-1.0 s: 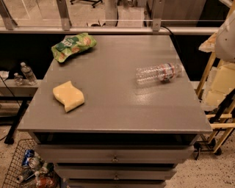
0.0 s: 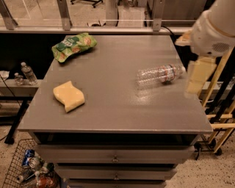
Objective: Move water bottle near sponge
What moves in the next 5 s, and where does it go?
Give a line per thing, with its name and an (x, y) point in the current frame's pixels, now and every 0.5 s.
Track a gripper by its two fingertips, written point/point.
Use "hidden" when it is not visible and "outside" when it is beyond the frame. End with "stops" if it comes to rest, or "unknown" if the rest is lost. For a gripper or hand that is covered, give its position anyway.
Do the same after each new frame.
clear plastic water bottle: (160, 75) (159, 74) (160, 75) (159, 74) (159, 72) (158, 69) (157, 66) (152, 64) (138, 61) (120, 62) (105, 67)
robot gripper: (189, 96)/(176, 43) (172, 86)/(156, 41) (161, 84)/(147, 44) (158, 84)/(148, 55) (154, 83)/(148, 66) (153, 80)/(148, 64) (152, 77)/(147, 62) (147, 74)/(143, 60) (134, 72)/(130, 57) (118, 73)/(112, 59) (104, 78)/(98, 64)

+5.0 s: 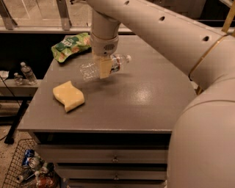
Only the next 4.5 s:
clear plastic water bottle: (105, 67) (99, 72) (95, 75) (95, 78) (95, 79) stops
robot gripper: (104, 78)/(98, 64) (98, 82)/(92, 68) (95, 85)/(89, 70) (95, 88)/(89, 73) (95, 89)/(88, 74) (94, 90)/(88, 74) (94, 91)/(87, 73) (101, 96)/(83, 65) (110, 95)/(91, 59) (123, 94)/(108, 53)

